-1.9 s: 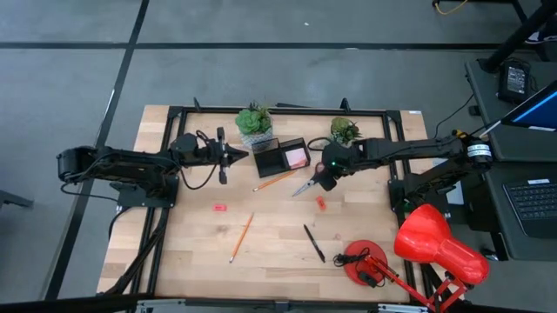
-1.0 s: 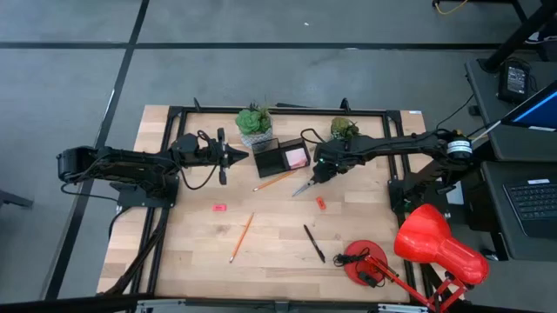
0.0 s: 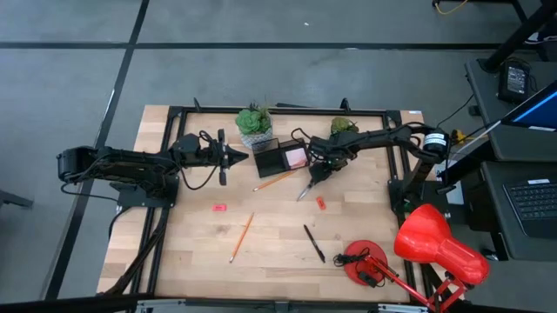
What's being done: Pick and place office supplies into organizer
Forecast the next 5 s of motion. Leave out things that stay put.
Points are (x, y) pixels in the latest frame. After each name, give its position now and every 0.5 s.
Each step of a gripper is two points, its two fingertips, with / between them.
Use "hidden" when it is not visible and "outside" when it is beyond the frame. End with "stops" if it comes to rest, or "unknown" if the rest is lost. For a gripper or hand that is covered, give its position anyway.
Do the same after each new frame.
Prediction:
red-handled scissors: (312, 183) (321, 189) (325, 187) (324, 178) (319, 169) (306, 165) (293, 165) (286, 162) stops
orange-red eraser: (320, 203) (333, 208) (338, 210) stops
robot's left gripper: (249, 155)/(249, 156) (249, 155)/(249, 156) (249, 156)/(249, 156) (249, 155)/(249, 156) (249, 153)/(249, 156) (250, 156)/(250, 164) (258, 155)/(258, 164) (275, 152)/(276, 161) (283, 152)/(284, 161) (283, 151)/(284, 158) (283, 154)/(283, 155)
robot's right gripper: (327, 172)/(334, 168) (329, 170)/(330, 169) (329, 170)/(330, 170) (329, 157)/(329, 157) (327, 144)/(327, 143) (314, 141)/(314, 140) (297, 142)/(298, 141) (290, 141)/(290, 141) stops

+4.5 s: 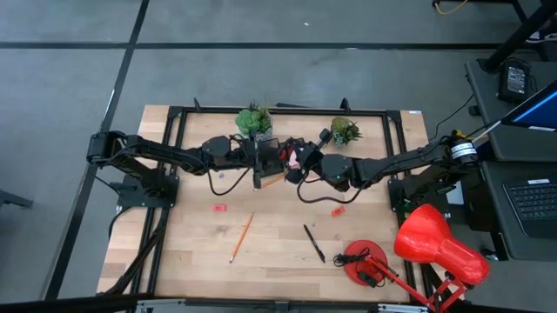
red-handled scissors: (285, 162) (285, 160) (281, 147) (272, 139) (262, 131) (263, 134) (267, 139) (269, 142) (271, 143) stops
robot's left gripper: (283, 151)/(284, 158) (283, 154)/(283, 155) (278, 144)/(278, 146) (266, 136)/(266, 138) (260, 131)/(261, 132) (263, 134)/(264, 135) (268, 139)/(269, 141) (269, 139)/(270, 145) (266, 133)/(267, 140) (249, 154)/(249, 157) (242, 175)/(242, 175)
robot's right gripper: (289, 140)/(290, 140) (289, 141)/(290, 140) (285, 150)/(290, 143) (293, 158)/(294, 157) (297, 162)/(297, 162) (296, 164)/(296, 164) (297, 164)/(297, 164) (296, 164)/(296, 164) (297, 165)/(297, 165) (295, 165)/(295, 165) (299, 173)/(299, 173)

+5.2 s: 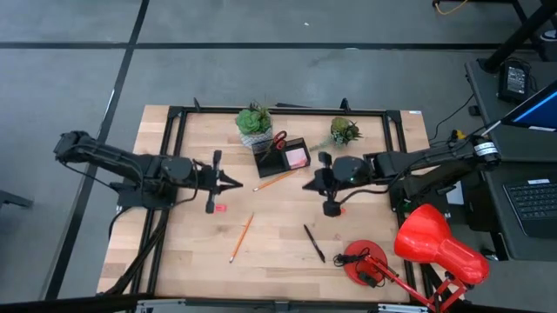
orange-red eraser: (338, 210) (338, 210) (338, 210) hidden hidden hidden hidden hidden hidden hidden (316, 204)
robot's left gripper: (243, 185)/(243, 185) (259, 205)/(259, 205) (269, 213)/(269, 213) (269, 214)/(268, 214) (267, 219)/(267, 219) (267, 217)/(267, 217) (267, 217)/(267, 217) (267, 217)/(267, 217) (267, 217)/(267, 217) (268, 216)/(268, 216) (270, 202)/(270, 206)
robot's right gripper: (303, 188)/(303, 188) (332, 201)/(332, 201) (343, 210)/(343, 209) (341, 215)/(341, 207) (344, 218)/(343, 208) (342, 218)/(340, 207) (340, 220)/(338, 211) (339, 219)/(338, 213) (338, 218)/(338, 213) (330, 218)/(330, 212) (317, 209)/(317, 203)

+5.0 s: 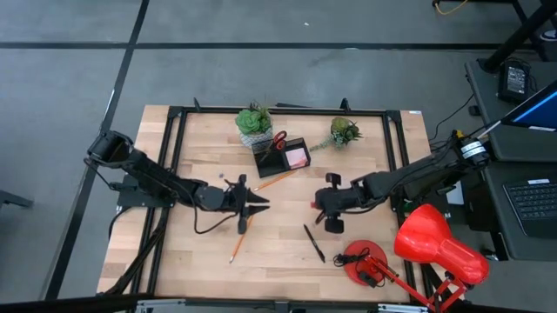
orange-red eraser: (316, 204) (309, 192) (306, 177) (293, 170) (283, 166) (281, 163) (280, 163) (280, 163) (281, 163) (280, 163) (272, 171)
robot's left gripper: (270, 202)/(270, 206) (274, 185)/(276, 192) (280, 166)/(282, 172) (280, 167)/(282, 173) (279, 164)/(282, 170) (278, 161)/(281, 166) (279, 161)/(281, 165) (281, 164)/(281, 164) (281, 166)/(281, 166) (280, 164)/(280, 165) (270, 173)/(270, 174)
robot's right gripper: (317, 209)/(317, 203) (309, 195)/(309, 189) (307, 181)/(307, 175) (295, 171)/(295, 165) (285, 170)/(285, 164) (283, 168)/(284, 162) (283, 167)/(283, 161) (282, 167)/(282, 161) (285, 169)/(285, 163) (298, 171)/(299, 165) (297, 181)/(297, 178)

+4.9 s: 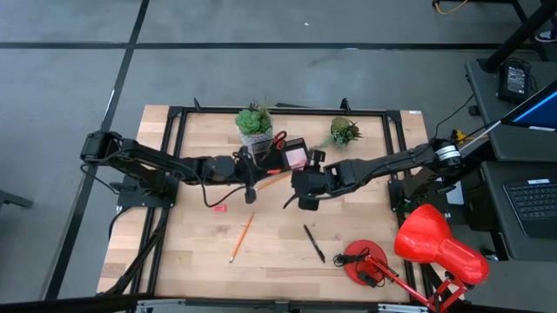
robot's left gripper: (272, 173)/(272, 173) (266, 168)/(266, 169) (265, 168)/(265, 169) (269, 167)/(269, 167) (268, 163)/(270, 168) (265, 158)/(267, 164) (248, 167)/(250, 171) (232, 167)/(235, 171) (229, 177)/(232, 180) (230, 177)/(233, 180) (221, 174)/(225, 177)
robot's right gripper: (299, 178)/(299, 174) (293, 184)/(294, 183) (298, 183)/(298, 182) (298, 183)/(298, 182) (298, 183)/(298, 182) (298, 183)/(298, 182) (299, 188)/(299, 188) stops

